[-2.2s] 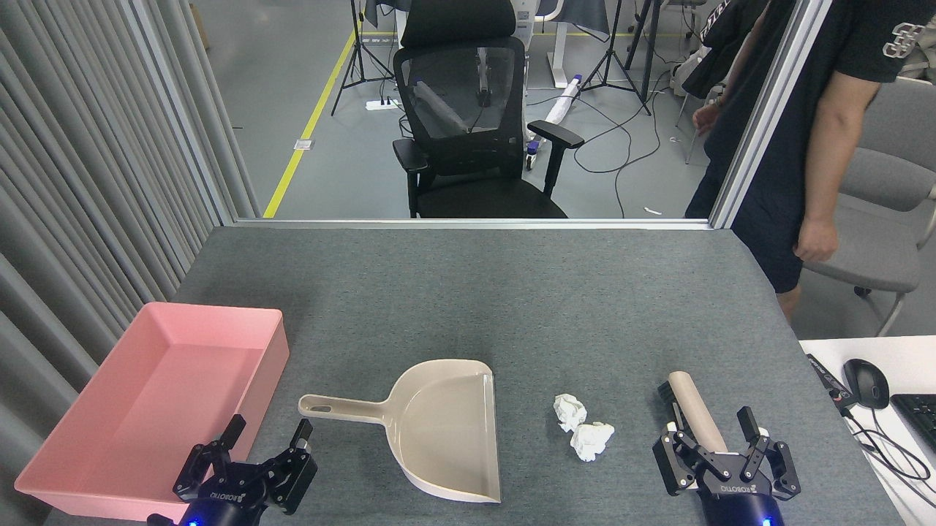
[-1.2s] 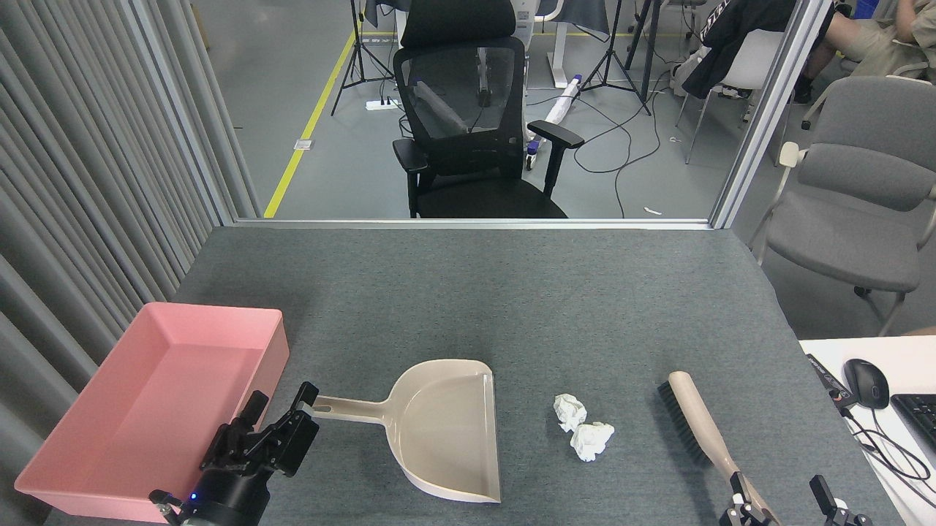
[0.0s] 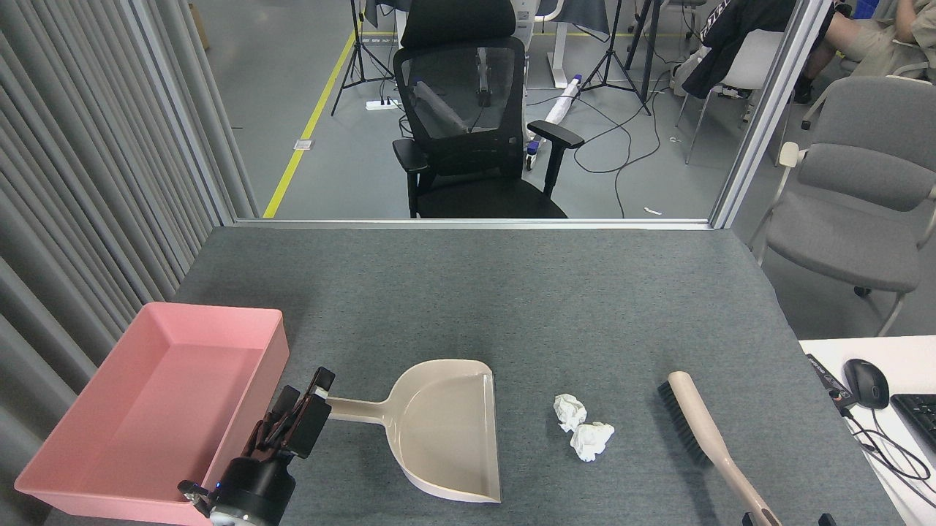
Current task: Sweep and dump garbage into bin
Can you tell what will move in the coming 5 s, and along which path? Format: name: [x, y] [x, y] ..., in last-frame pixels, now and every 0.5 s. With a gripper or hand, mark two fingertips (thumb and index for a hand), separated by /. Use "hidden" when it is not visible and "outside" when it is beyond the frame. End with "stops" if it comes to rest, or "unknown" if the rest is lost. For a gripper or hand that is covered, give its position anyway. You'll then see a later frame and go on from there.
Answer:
robot's right gripper: [820, 512]/[750, 513] [820, 504]/[752, 504] [817, 499]/[750, 499] [809, 497]/[744, 497] [804, 490]/[740, 490] [795, 488]/[737, 490] [782, 486]/[736, 488] [769, 485]/[735, 487] [764, 486]/[730, 488] [758, 486]/[731, 488] [747, 486]/[738, 487]

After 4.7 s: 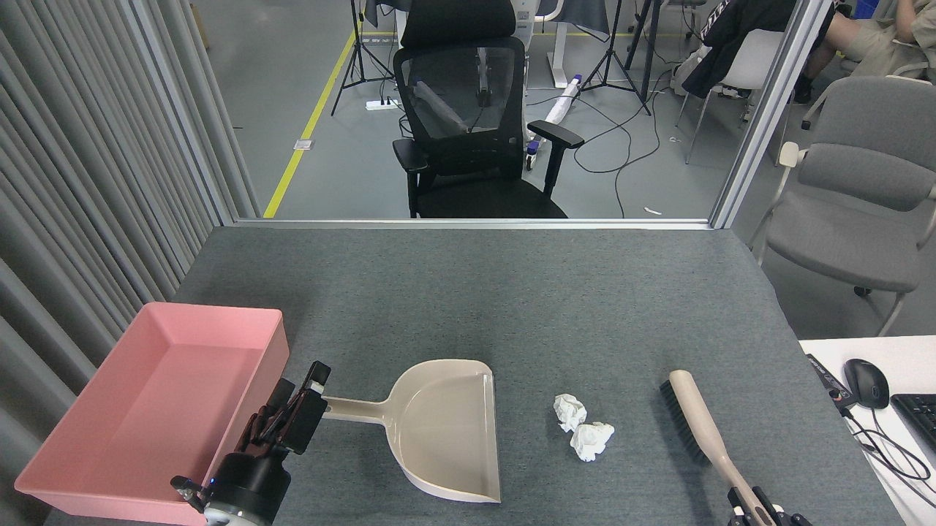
beige hand brush: [708, 440] [705, 437] [704, 434] [703, 435] [703, 434] [705, 434] [706, 434] [708, 434] [705, 435] [693, 440] [666, 450]
robot's left gripper: [301, 384]/[330, 368] [304, 385]/[333, 369] [316, 398]/[344, 381] [316, 428]/[339, 404] [329, 447]/[351, 421] [343, 432]/[360, 408] [336, 418]/[352, 394] [353, 414]/[362, 400] [349, 407]/[355, 396] stops
robot's right gripper: [755, 485]/[733, 487] [744, 486]/[739, 487] [743, 484]/[739, 484] [741, 486]/[738, 486] [742, 485]/[740, 486] [743, 485]/[741, 486] [745, 486]/[743, 486] [747, 486]/[744, 487] [745, 486]/[743, 486] [735, 494]/[732, 495] [715, 510]/[712, 510]

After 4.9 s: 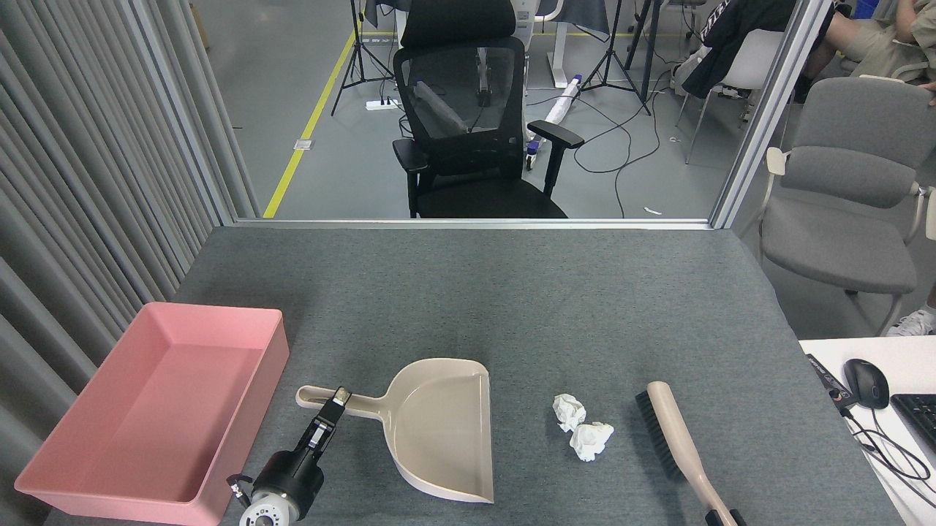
beige dustpan: [424, 425] [423, 425] [422, 425] [420, 426] [420, 427] [422, 427] [422, 427] [420, 426] [418, 420] [413, 399] [392, 368]
beige hand brush: [679, 451] [625, 445] [546, 423] [525, 397] [567, 411] [534, 426] [516, 407] [578, 403] [636, 419] [652, 429] [649, 438]
crumpled white paper ball: [569, 412] [555, 413] hidden [503, 383] [505, 384] [490, 381] [451, 387] [427, 392] [425, 386] [421, 366] [399, 336]
crumpled white paper ball: [591, 440] [576, 442] [526, 439] [496, 435] [496, 434] [495, 435] [454, 443] [433, 443] [438, 423] [436, 397] [414, 366]
hand on the left: outside [901, 94]/[907, 105] outside outside outside [780, 301]/[784, 319] [781, 304]/[786, 317] outside outside outside outside
robot's left gripper: [349, 404]/[353, 396] [348, 404]/[352, 396] [348, 404]/[352, 397] [345, 408]/[349, 401] [346, 409]/[350, 401] [348, 407]/[352, 400] [347, 408]/[351, 401] [346, 410]/[349, 401] [344, 405]/[345, 397] [340, 395]/[340, 386] [322, 361]/[321, 353]
robot's right gripper: [722, 509]/[719, 509] [671, 505]/[669, 505] [589, 484]/[587, 484] [510, 437]/[507, 437] [600, 459]/[597, 459] [575, 469]/[572, 469] [498, 459]/[495, 459] [614, 456]/[610, 456] [684, 478]/[680, 478] [686, 480]/[681, 480] [693, 491]/[673, 491]

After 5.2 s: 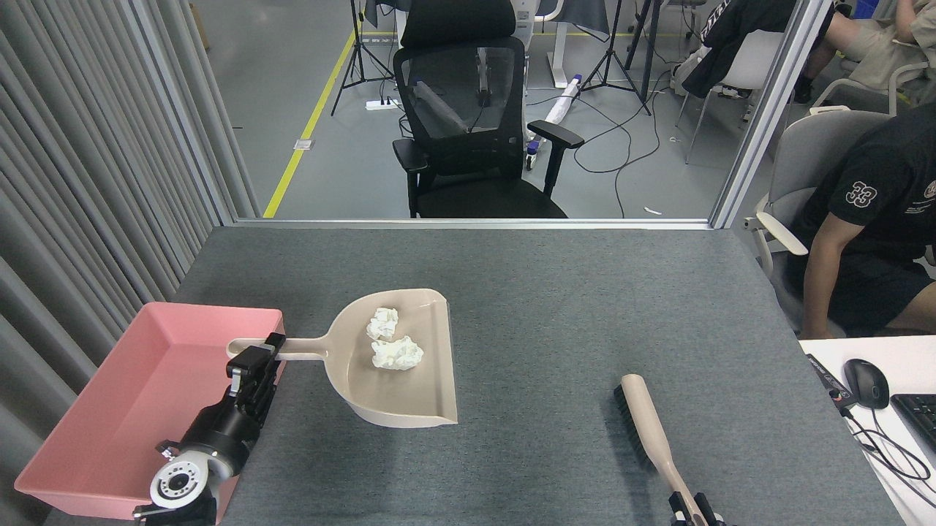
beige dustpan: [374, 357] [258, 322] [179, 333] [130, 363] [95, 388] [97, 382] [86, 361] [101, 318] [238, 307] [382, 378] [433, 418]
crumpled white paper ball: [382, 324] [268, 291] [196, 302] [144, 331] [113, 352] [141, 353] [238, 382] [244, 390] stops
crumpled white paper ball: [396, 354] [283, 319] [212, 330] [160, 360] [127, 385] [143, 391] [193, 425] stops
hand on the left: outside outside outside outside outside [924, 323]/[917, 339] [894, 394]/[870, 394] [895, 400]/[872, 399] [898, 398]/[872, 397] [891, 390]/[867, 389] [884, 395]/[860, 392]
robot's left gripper: [293, 353]/[292, 344] [170, 329]/[166, 319] [85, 341]/[81, 332] [24, 373]/[20, 363] outside outside outside outside [141, 289]/[138, 281] [312, 358]/[313, 351] [359, 397]/[360, 388]
robot's right gripper: [698, 492]/[673, 491] [718, 499]/[661, 498] [719, 496]/[662, 494] [724, 493]/[666, 493] stops

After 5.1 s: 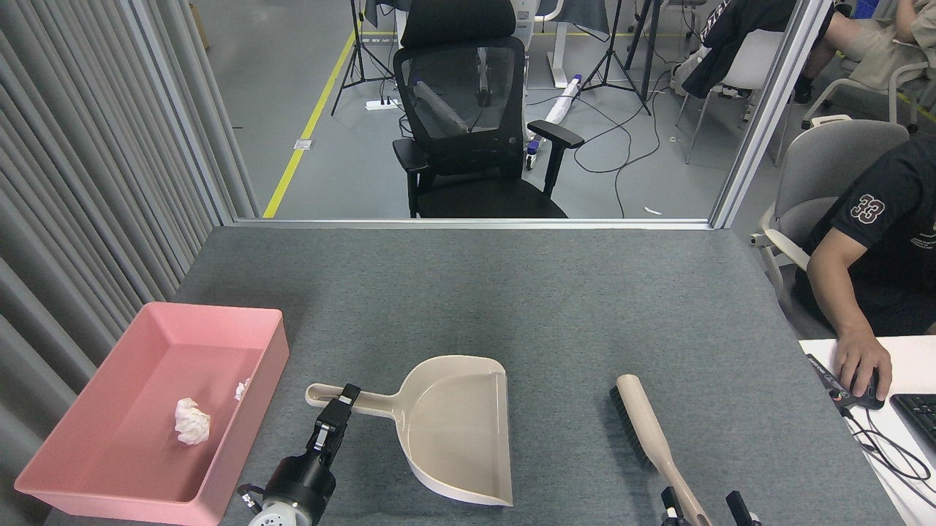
hand on the left: [882, 397]/[858, 393] [878, 397]/[856, 392] [881, 391]/[859, 391] [889, 380]/[872, 389] [887, 380]/[869, 389] [873, 392]/[851, 390] [874, 394]/[852, 390] [876, 393]/[856, 391] [879, 392]/[858, 390] [878, 391]/[854, 386] [823, 267]/[799, 269]
hand on the right: outside outside outside outside outside outside outside outside [892, 323]/[885, 335] [882, 315]/[876, 328] [862, 307]/[857, 321]
robot's left gripper: [361, 402]/[363, 393] [367, 411]/[371, 386] [362, 426]/[370, 394] [343, 452]/[353, 421] [308, 477]/[323, 451] [275, 401]/[323, 401] [241, 425]/[299, 430] [174, 413]/[222, 403] [153, 421]/[216, 412] [147, 429]/[211, 418] [142, 420]/[206, 409]
robot's right gripper: [727, 489]/[669, 486] [735, 489]/[676, 486] [737, 490]/[678, 486] [737, 490]/[677, 486] [742, 463]/[681, 463] [753, 425]/[689, 420] [714, 395]/[650, 392] [700, 390]/[637, 390] [701, 364]/[638, 362] [674, 364]/[611, 364] [683, 390]/[622, 387]

